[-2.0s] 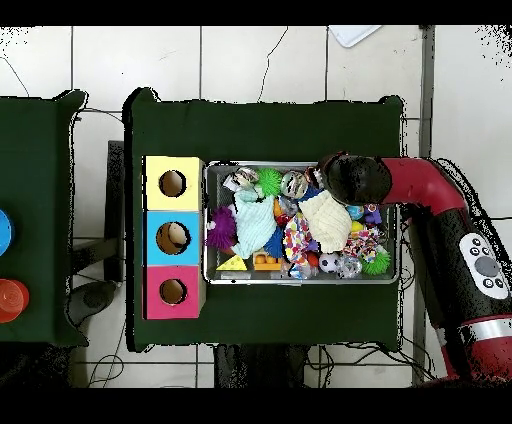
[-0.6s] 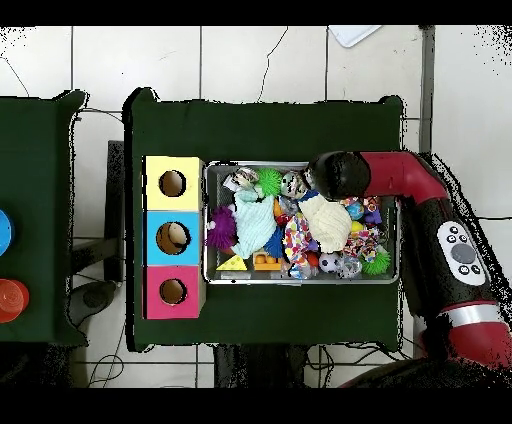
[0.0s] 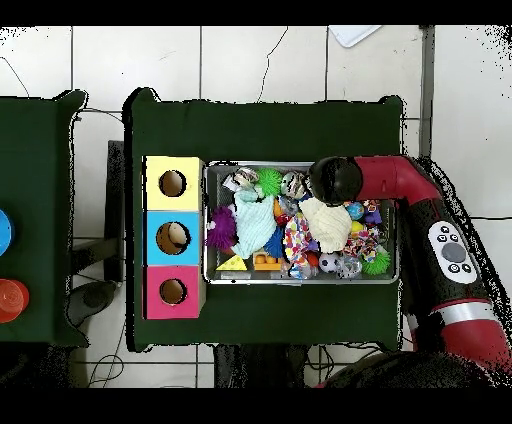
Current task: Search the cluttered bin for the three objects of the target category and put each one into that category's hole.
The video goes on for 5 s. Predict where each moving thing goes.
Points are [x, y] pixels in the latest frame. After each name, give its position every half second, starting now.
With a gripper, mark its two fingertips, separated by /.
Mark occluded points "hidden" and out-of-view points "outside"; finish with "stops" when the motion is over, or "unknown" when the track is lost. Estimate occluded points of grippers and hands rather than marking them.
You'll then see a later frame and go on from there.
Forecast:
gripper: [320, 177]/[320, 177] [321, 179]/[321, 179] [323, 197]/[323, 197] [315, 213]/[315, 213] [302, 222]/[314, 212] [312, 216]/[325, 208] [308, 211]/[321, 203] [298, 210]/[311, 202] [298, 196]/[310, 188] [299, 194]/[311, 186] [311, 197]/[324, 189]

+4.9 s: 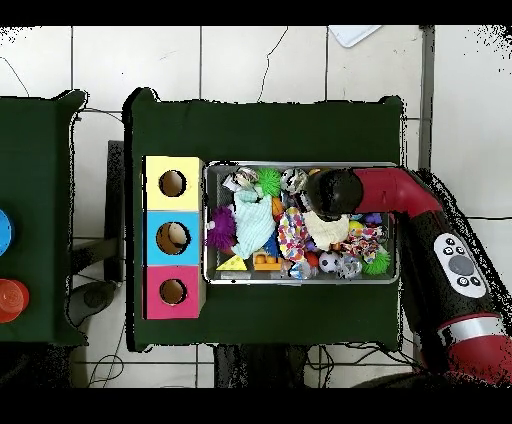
gripper: [305, 197]/[318, 189] [322, 192]/[336, 184] [317, 183]/[330, 175] [303, 177]/[316, 169] [308, 172]/[320, 163] [312, 169]/[324, 160] [320, 172]/[332, 162] [331, 185]/[343, 176] [330, 189]/[341, 180] [337, 187]/[342, 184] [340, 186]/[340, 186]

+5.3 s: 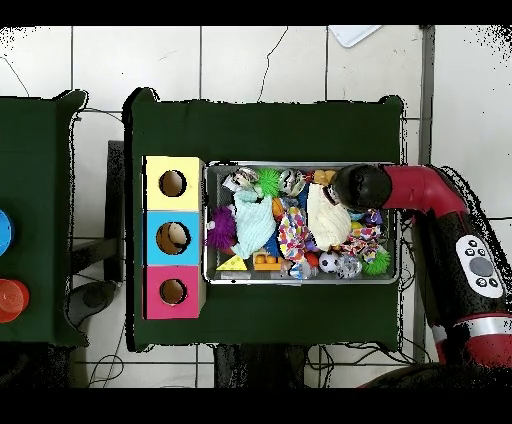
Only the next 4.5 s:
cream knitted cloth: [329, 216] [326, 218] [325, 220] [323, 224] [316, 233] [305, 242] [286, 263] [269, 284] [258, 294] [239, 305]
small tan teddy bear: [324, 178] [318, 180] [311, 183] [304, 196] [290, 221] [263, 256] [233, 292] [216, 322] [204, 332] [182, 336]
multicoloured spotted cloth: [293, 234] [293, 234] [293, 234] [293, 235] [291, 236] [288, 235] [276, 250] [262, 259] [255, 263] [256, 265]
gripper: [339, 185]/[339, 185] [332, 189]/[332, 189] [326, 192]/[326, 192] [320, 203]/[320, 203] [310, 228]/[310, 228] [278, 264]/[278, 264] [250, 298]/[250, 298] [231, 329]/[231, 329] [219, 340]/[219, 340] [195, 341]/[195, 341]

